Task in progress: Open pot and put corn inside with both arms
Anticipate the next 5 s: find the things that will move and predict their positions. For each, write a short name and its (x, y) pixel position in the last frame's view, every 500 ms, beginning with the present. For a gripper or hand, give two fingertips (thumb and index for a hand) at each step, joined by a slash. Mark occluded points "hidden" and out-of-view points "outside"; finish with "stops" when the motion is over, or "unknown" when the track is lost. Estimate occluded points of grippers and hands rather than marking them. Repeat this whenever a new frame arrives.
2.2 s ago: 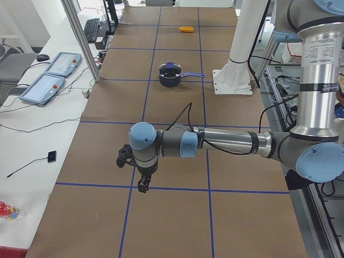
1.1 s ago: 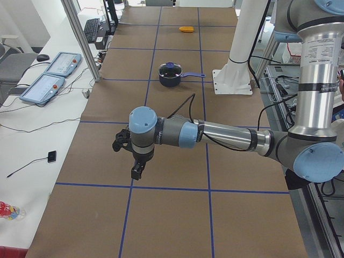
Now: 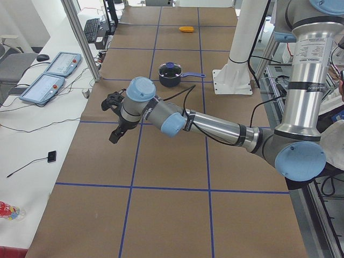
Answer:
robot's left gripper: (115, 141)/(129, 128) (125, 112)/(132, 99) (139, 88)/(142, 77) (159, 72)/(160, 62) (171, 65)/(170, 57) (173, 68)/(172, 60) (173, 70)/(172, 62) (172, 71)/(171, 63) (171, 71)/(170, 65) (171, 70)/(170, 64) (172, 63)/(172, 57)

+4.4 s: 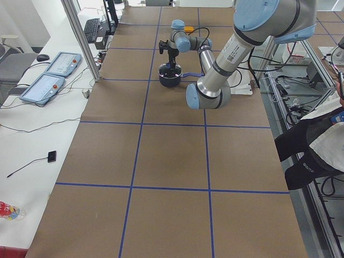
glass lid with blue knob: (170, 69) (168, 70) (165, 71) (160, 87) (158, 105) (161, 121) (164, 137) (166, 146) stops
operator's hand: outside outside outside outside outside outside outside (324, 60)/(321, 57) (324, 61)/(322, 58) (329, 59)/(324, 61) (333, 58)/(326, 64)
robot's left gripper: (171, 71)/(170, 66) (173, 64)/(172, 58) (168, 70)/(168, 64) (158, 86)/(160, 80) (154, 111)/(159, 104) (160, 134)/(166, 127) (164, 146)/(170, 139) (164, 147)/(170, 139) (156, 146)/(165, 135) (134, 148)/(144, 135) (127, 166)/(138, 151)

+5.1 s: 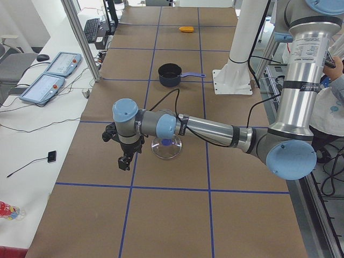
yellow corn cob: (187, 29) (187, 29) (187, 29) (187, 29) (187, 29) (182, 32) (174, 36) (171, 45) (169, 54) (168, 64) (170, 69)
robot's left gripper: (128, 169)/(139, 153) (135, 178)/(145, 162) (135, 178)/(146, 162) (135, 178)/(145, 161) (135, 178)/(145, 161) (135, 178)/(145, 161) (135, 178)/(146, 162) (136, 180)/(146, 163) (137, 181)/(147, 165) (138, 183)/(147, 166) (139, 185)/(149, 167)
robot's right gripper: (170, 8)/(168, 3) (176, 15)/(175, 11) (180, 24)/(180, 19) (185, 29)/(185, 24) (188, 33)/(187, 28) (187, 33)/(187, 31) (177, 38)/(176, 36) (163, 50)/(163, 48) (163, 59)/(163, 57) (169, 67)/(169, 64) (167, 72)/(168, 68)

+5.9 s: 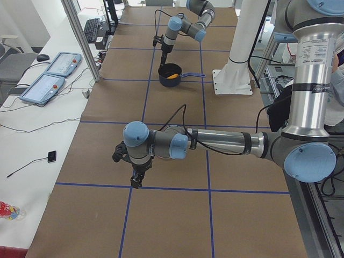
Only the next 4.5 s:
robot's left gripper: (140, 185)/(149, 168) (144, 183)/(152, 165) (152, 189)/(159, 171) stops
robot's right gripper: (161, 67)/(162, 60) (149, 50)/(149, 42) (149, 28)/(148, 22) (162, 15)/(160, 10) (174, 11)/(173, 5) stops

